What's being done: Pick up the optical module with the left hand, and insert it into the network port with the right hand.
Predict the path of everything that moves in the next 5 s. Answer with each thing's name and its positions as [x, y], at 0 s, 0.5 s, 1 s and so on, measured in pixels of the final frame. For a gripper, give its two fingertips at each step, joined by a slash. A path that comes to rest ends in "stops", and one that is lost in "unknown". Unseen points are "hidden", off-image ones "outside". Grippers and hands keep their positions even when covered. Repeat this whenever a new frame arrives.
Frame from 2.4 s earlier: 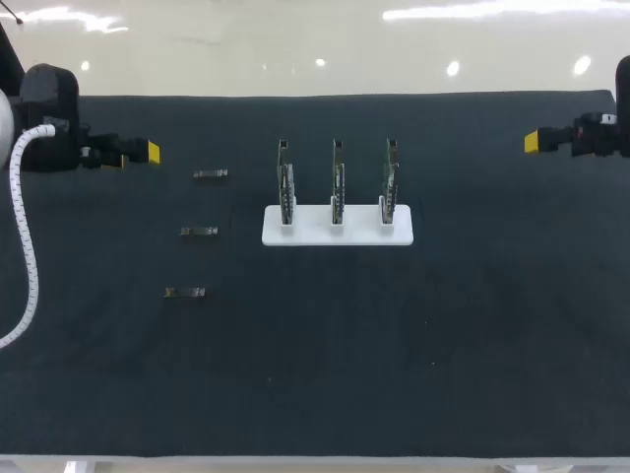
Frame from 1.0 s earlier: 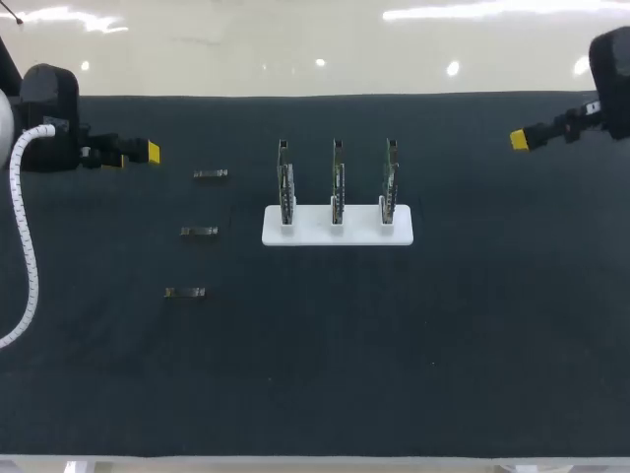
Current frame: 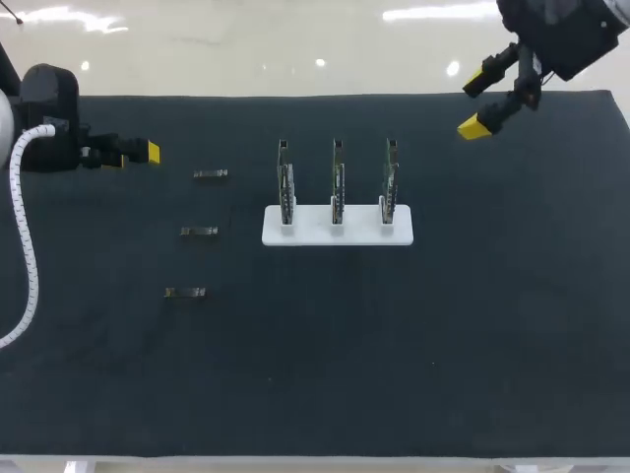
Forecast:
robot's left gripper: [115, 162]/[161, 157] [101, 167]/[137, 182] [111, 191]/[127, 231] [118, 180]/[126, 226] [140, 211]/[139, 261] [163, 231]/[153, 277] [170, 245]/[163, 290] [169, 261]/[161, 308] [169, 269]/[161, 316] [172, 270]/[165, 317] [176, 274]/[170, 319]

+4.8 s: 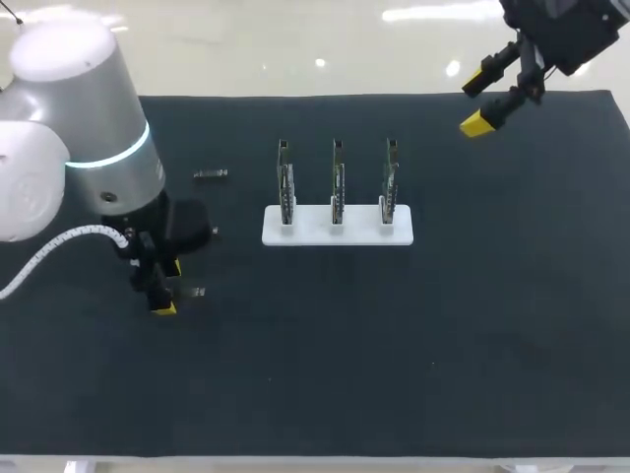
small metal optical module: [185, 293] [185, 292] [174, 258] [155, 219] [133, 195] [126, 189] [144, 178] [184, 166] [222, 157] [247, 150] [273, 143]
robot's left gripper: [174, 271]/[168, 317] [177, 285]/[173, 310] [162, 257]/[160, 277] [147, 216]/[145, 237] [121, 188]/[119, 212] [116, 193]/[115, 217] [148, 181]/[146, 205] [191, 162]/[190, 184] [227, 160]/[226, 182] [246, 150]/[244, 171] [277, 144]/[277, 165]

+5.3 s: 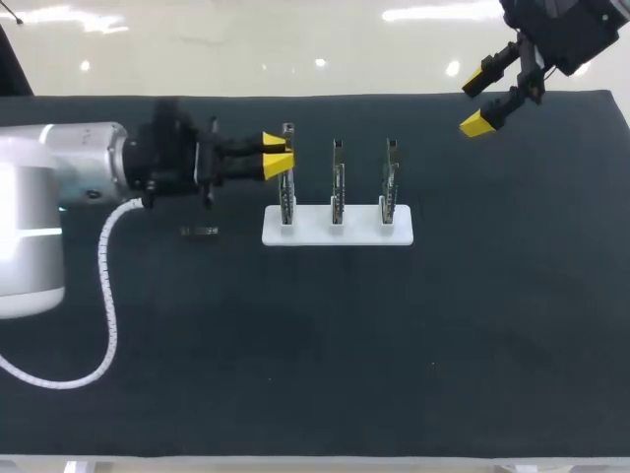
robot's right gripper: [467, 131]/[469, 94] [467, 131]/[469, 94] [467, 131]/[469, 94] [447, 119]/[445, 78] [382, 114]/[381, 76] [325, 129]/[334, 90] [304, 149]/[312, 104] [299, 145]/[306, 102] [300, 146]/[305, 102] [298, 150]/[297, 104] [293, 149]/[293, 115]

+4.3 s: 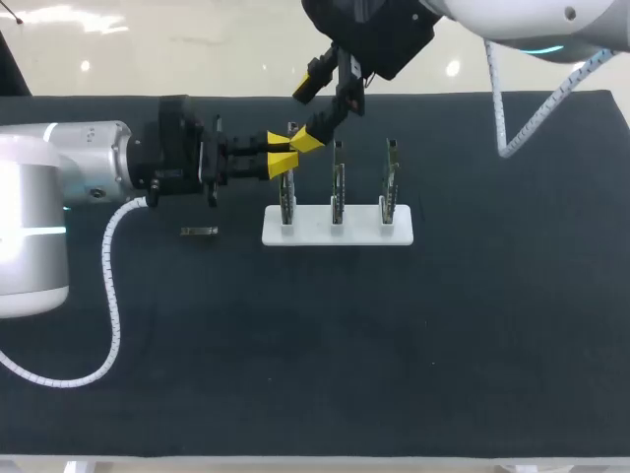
small metal optical module: [293, 138] [293, 138] [293, 138] [292, 140] [291, 140] [291, 139] [290, 138] [289, 137] [281, 128] [272, 116] [275, 117]
robot's left gripper: [295, 141]/[296, 162] [295, 141]/[296, 162] [295, 141]/[296, 162] [295, 135]/[297, 169] [295, 127]/[297, 177] [253, 127]/[251, 178] [198, 110]/[189, 160] [174, 95]/[156, 143] stops
robot's right gripper: [299, 146]/[301, 101] [294, 153]/[294, 107] [291, 149]/[291, 122] [290, 141]/[290, 133] [289, 140]/[289, 132] [292, 138]/[292, 130] [293, 136]/[293, 128] [289, 136]/[289, 128] [276, 120]/[277, 113] [269, 110]/[270, 104] [273, 112]/[273, 105]

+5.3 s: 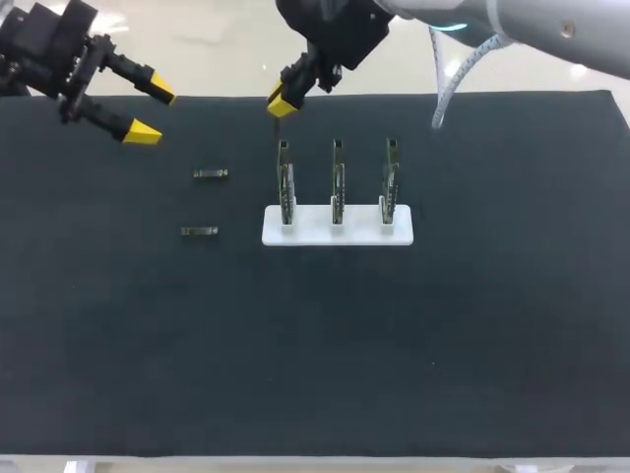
small metal optical module: [277, 119] [281, 120] [280, 121] [282, 124] [284, 125] [285, 129] [285, 135] [284, 145] stops
robot's right gripper: [274, 112]/[274, 106] [278, 112]/[277, 106] [276, 112]/[276, 106] [279, 115]/[278, 109] [280, 117]/[280, 111] [282, 122]/[282, 116] [283, 123]/[283, 117] [281, 121]/[280, 100] [277, 117]/[276, 107] [276, 126]/[276, 126] [277, 132]/[277, 131]

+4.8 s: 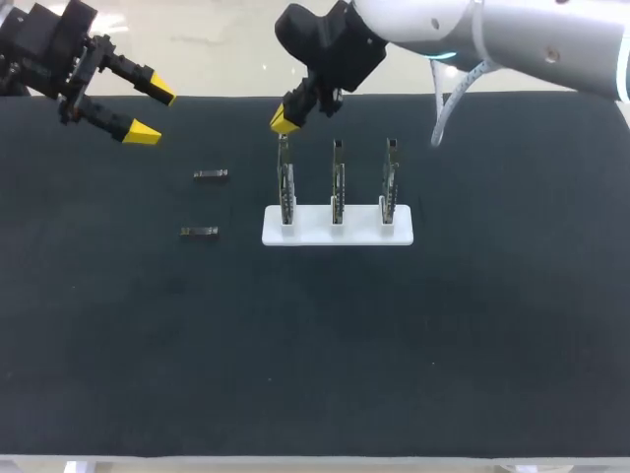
robot's left gripper: [174, 95]/[156, 143] [175, 95]/[156, 143] [174, 95]/[156, 143] [174, 95]/[156, 143] [174, 95]/[156, 143] [174, 95]/[156, 143] [174, 95]/[156, 143] [173, 97]/[155, 144] [166, 123]/[157, 166] [163, 148]/[156, 188] [165, 167]/[160, 206]
robot's right gripper: [278, 130]/[278, 129] [278, 134]/[278, 134] [279, 137]/[279, 137] [283, 119]/[282, 119] [326, 97]/[326, 97] [381, 95]/[381, 95] [387, 112]/[382, 88] [389, 122]/[380, 79] stops

